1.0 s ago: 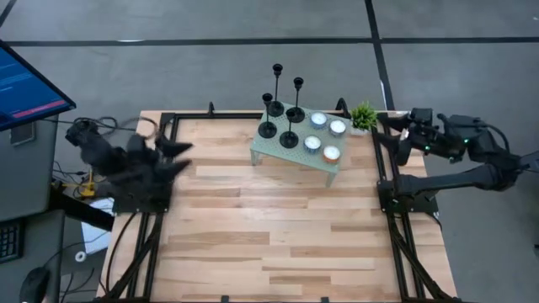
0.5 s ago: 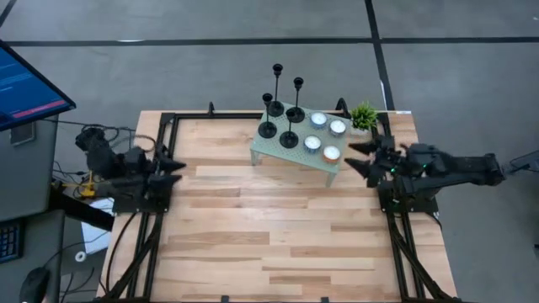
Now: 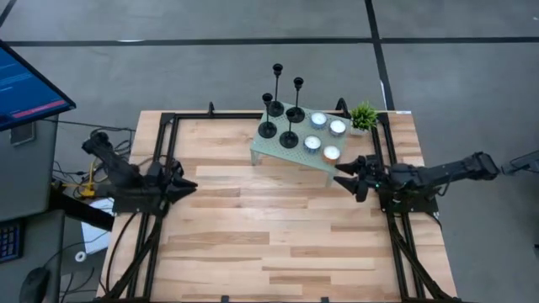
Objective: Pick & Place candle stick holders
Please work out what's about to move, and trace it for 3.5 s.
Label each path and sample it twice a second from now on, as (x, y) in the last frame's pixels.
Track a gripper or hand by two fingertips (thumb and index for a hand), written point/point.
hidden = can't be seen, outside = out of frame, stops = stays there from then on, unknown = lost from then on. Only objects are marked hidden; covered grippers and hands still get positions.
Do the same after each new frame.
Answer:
left gripper: (198, 184)/(197, 189) (205, 195)/(204, 197) (207, 201)/(206, 202) (207, 204)/(206, 206) stops
human hand: outside outside outside outside (14, 286)/(35, 286) (21, 284)/(41, 283) (22, 283)/(46, 283) (23, 283)/(46, 283)

